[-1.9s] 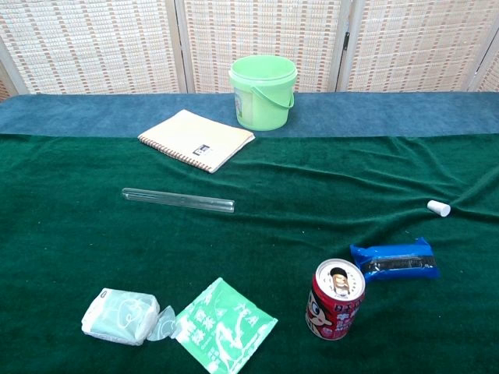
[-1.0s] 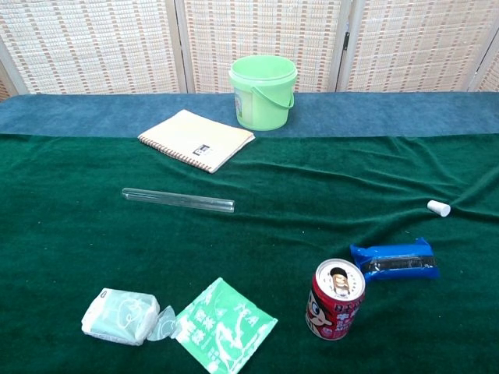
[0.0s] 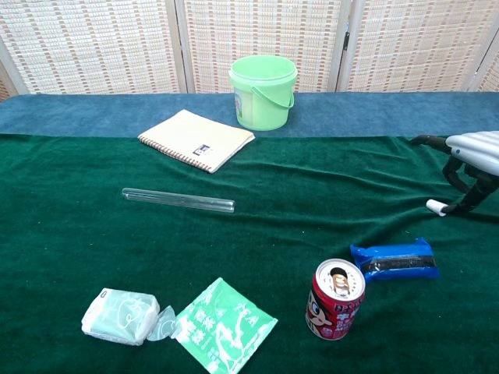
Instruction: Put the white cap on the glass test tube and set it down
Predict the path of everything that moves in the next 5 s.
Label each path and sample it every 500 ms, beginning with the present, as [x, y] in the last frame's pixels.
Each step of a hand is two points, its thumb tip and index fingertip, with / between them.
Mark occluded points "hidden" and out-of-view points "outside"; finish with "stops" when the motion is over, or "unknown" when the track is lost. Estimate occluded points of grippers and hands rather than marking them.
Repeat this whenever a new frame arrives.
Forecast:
white cap: [437, 207] [430, 199] [428, 194] [429, 194] [430, 195] [430, 195] [430, 195] [430, 195] [430, 194] [428, 188] [459, 153]
right robot hand: [443, 210]/[412, 142] [432, 198]/[403, 132] [430, 189]/[403, 131] [437, 183]/[409, 118] [463, 195]/[433, 148] [444, 206]/[424, 174] [433, 200]/[420, 179] [433, 199]/[425, 184] [435, 198]/[430, 185] [432, 192]/[428, 178] [465, 157]/[462, 141]

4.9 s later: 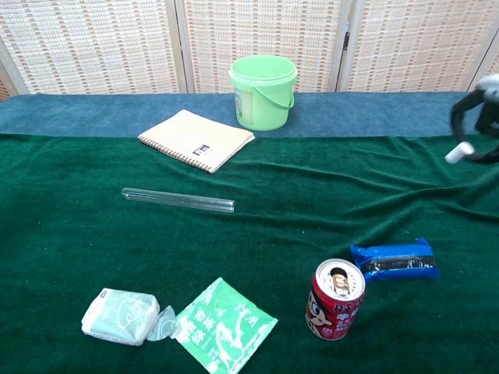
white cap: [459, 153] hidden hidden hidden hidden hidden hidden hidden [383, 94] [337, 104] [341, 106]
glass test tube: [179, 200] [179, 200] [179, 200] [179, 200] [179, 200] [179, 200] [187, 194] [217, 177] [250, 163] [264, 161] [263, 164]
left robot hand: outside [122, 179]/[140, 162] [142, 193]/[157, 175] [165, 203]/[176, 186] [172, 205]/[180, 191] [173, 206]/[179, 194] [180, 199]/[185, 188] [207, 186]/[212, 173] [237, 177]/[242, 163] [250, 177]/[255, 163] [249, 179]/[254, 165]
right robot hand: [465, 157]/[462, 141] outside outside outside outside outside outside outside [396, 100]/[389, 78] [349, 110]/[340, 87] [352, 112]/[344, 90]

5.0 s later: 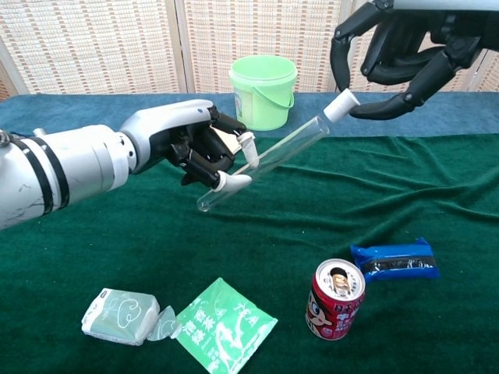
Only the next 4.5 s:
white cap: [341, 106] [338, 112] [332, 116] [322, 121] [316, 127] [306, 138] [261, 171] [228, 199] [230, 209] [231, 207]
glass test tube: [263, 164] [261, 165] [261, 166] [257, 169] [252, 171] [240, 173] [195, 178] [168, 198] [173, 208] [174, 207]
left robot hand: [249, 179]/[254, 165] [248, 180]/[252, 166] [249, 181]/[253, 167] [248, 183]/[252, 169] [245, 182]/[249, 169] [234, 181]/[238, 168] [189, 184]/[194, 171] [164, 201]/[169, 188] [154, 195]/[165, 178] [136, 171]/[151, 149]
right robot hand: [352, 112]/[344, 90] [349, 117]/[341, 95] [343, 121]/[334, 99] [333, 127]/[325, 105] [326, 132]/[318, 111] [326, 134]/[310, 102] [359, 122]/[311, 43] [445, 110]/[406, 31] [483, 116]/[450, 41] outside

